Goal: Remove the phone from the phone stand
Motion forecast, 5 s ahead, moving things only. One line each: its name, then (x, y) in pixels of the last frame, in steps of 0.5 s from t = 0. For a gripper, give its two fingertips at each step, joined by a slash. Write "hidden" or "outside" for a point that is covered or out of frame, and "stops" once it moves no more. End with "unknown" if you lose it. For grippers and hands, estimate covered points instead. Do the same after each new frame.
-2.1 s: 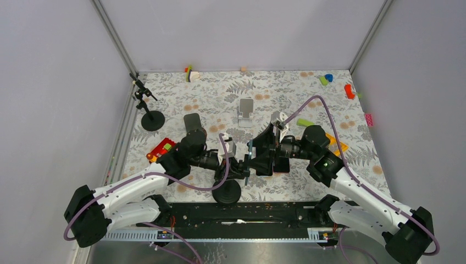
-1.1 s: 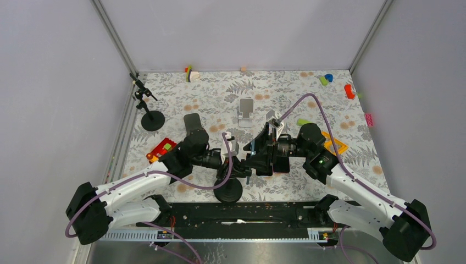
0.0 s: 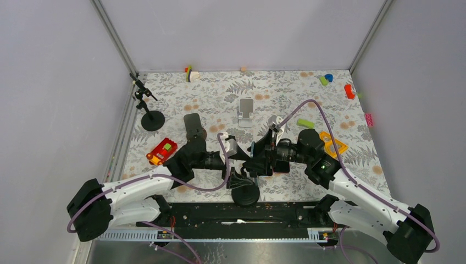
robot's left gripper: (252, 160)/(253, 182) (252, 161)/(253, 184) (255, 161)/(258, 183) (257, 160)/(262, 182) (259, 159)/(265, 178) stops
robot's right gripper: (243, 163)/(247, 149) (241, 162)/(246, 147) (244, 165)/(250, 149) (246, 164)/(253, 149) (248, 163)/(255, 148) (249, 161)/(257, 147) (250, 161)/(259, 147) (251, 163)/(260, 149) (251, 163)/(260, 150) (253, 165)/(263, 152) (254, 164)/(264, 152)

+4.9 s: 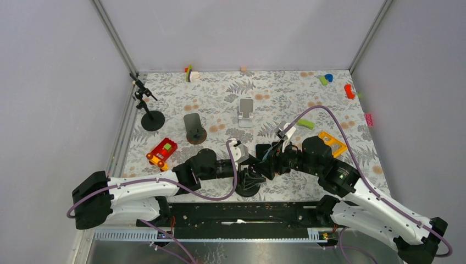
teal phone: (262, 158) (261, 157) (259, 155) (257, 156) (254, 160) (250, 168) (250, 169) (250, 169) (250, 169) (252, 168) (254, 163)
black clamp phone stand with round base: (250, 178) (250, 176) (250, 173) (246, 174) (243, 178) (254, 187) (255, 188) (255, 188) (255, 188) (251, 188) (239, 185)
robot's left gripper: (261, 163)/(265, 177) (260, 161)/(264, 176) (259, 159)/(263, 174) (254, 160)/(258, 174) (253, 169)/(255, 183) (253, 191)/(253, 191) (253, 176)/(254, 176) (251, 163)/(264, 168) (247, 168)/(260, 171) (250, 170)/(255, 171) (245, 167)/(248, 168)
robot's right gripper: (254, 165)/(264, 153) (252, 162)/(263, 148) (251, 159)/(261, 145) (249, 158)/(259, 144) (257, 156)/(267, 143) (265, 146)/(265, 146) (269, 146)/(269, 146) (273, 145)/(273, 145) stops

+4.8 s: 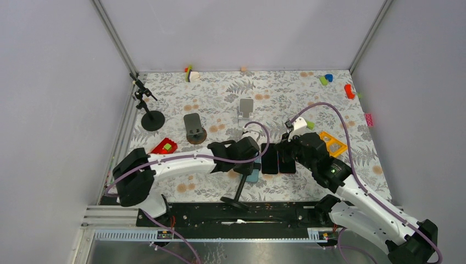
teal phone: (254, 166) (253, 156) (252, 159) (258, 165) (260, 169) (261, 168) (263, 166) (263, 165) (263, 164) (260, 163) (260, 160)
black clamp phone stand with round base: (241, 187) (234, 182) (233, 183) (239, 187) (240, 188) (241, 187) (241, 184) (243, 182) (245, 181) (242, 178) (242, 174)
robot's left gripper: (248, 169)/(251, 170) (243, 164)/(246, 166) (237, 167)/(239, 171) (244, 174)/(244, 177) (244, 175)/(243, 179) (244, 172)/(243, 176) (245, 168)/(245, 171) (247, 168)/(247, 171) (248, 168)/(248, 171) (244, 166)/(245, 169) (237, 158)/(246, 175)
robot's right gripper: (275, 145)/(275, 145) (271, 145)/(277, 143) (260, 147)/(272, 140) (254, 159)/(260, 144) (258, 169)/(257, 149) (258, 168)/(256, 151) (258, 165)/(258, 147) (258, 167)/(261, 149) (257, 167)/(262, 150) (253, 168)/(260, 153) (249, 167)/(257, 151)

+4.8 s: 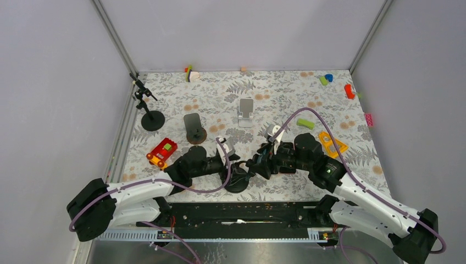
black clamp phone stand with round base: (241, 174) (243, 172) (245, 170) (247, 170) (248, 170) (249, 171) (249, 175) stops
robot's left gripper: (240, 158)/(247, 174) (238, 160)/(244, 169) (247, 163)/(248, 166) (248, 162)/(251, 165) (249, 163)/(251, 166) (250, 164)/(252, 167) (252, 172)/(253, 176) stops
robot's right gripper: (250, 167)/(257, 151) (248, 166)/(256, 151) (252, 162)/(263, 148) (252, 156)/(264, 143) (254, 133)/(254, 133) (263, 140)/(279, 126) (259, 154)/(269, 136) (260, 159)/(269, 141) (260, 162)/(269, 146) (256, 170)/(265, 153) (255, 169)/(265, 154)

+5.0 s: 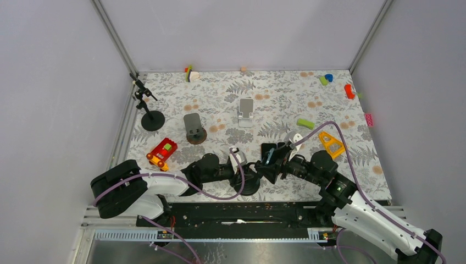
teal phone: (267, 161) (265, 158) (262, 155) (261, 154) (262, 156) (262, 160) stops
robot's left gripper: (253, 172)/(254, 176) (254, 170)/(255, 174) (256, 171)/(258, 175) (259, 171)/(260, 175) (248, 167)/(257, 186) (249, 161)/(256, 181) (254, 165)/(258, 182) (258, 168)/(260, 182) (259, 173)/(260, 179) stops
robot's right gripper: (256, 168)/(265, 154) (256, 165)/(265, 150) (256, 165)/(264, 149) (256, 166)/(262, 148) (256, 169)/(262, 151) (255, 174)/(259, 155) (255, 179)/(257, 159) (255, 179)/(257, 159) (255, 179)/(257, 159) (254, 177)/(257, 158) (253, 178)/(256, 155)

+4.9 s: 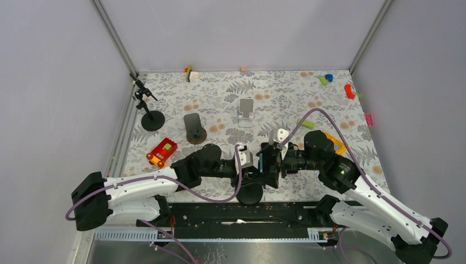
teal phone: (261, 163) (260, 163) (260, 163) (259, 163) (258, 163) (257, 163) (256, 162) (256, 161) (257, 160) (261, 165) (265, 172)
robot's left gripper: (259, 173)/(260, 179) (258, 174)/(259, 181) (258, 174)/(259, 181) (258, 174)/(259, 181) (259, 175)/(259, 181) (259, 175)/(259, 181) (262, 175)/(262, 182) (263, 175)/(263, 182) (262, 175)/(263, 182) (260, 178)/(260, 185) (260, 185)/(260, 192)
robot's right gripper: (253, 178)/(256, 155) (253, 180)/(256, 158) (253, 180)/(255, 160) (252, 180)/(254, 159) (253, 180)/(255, 159) (251, 177)/(253, 157) (252, 175)/(252, 156) (251, 176)/(249, 157) (252, 177)/(247, 160) (254, 180)/(248, 163) (259, 187)/(252, 169)

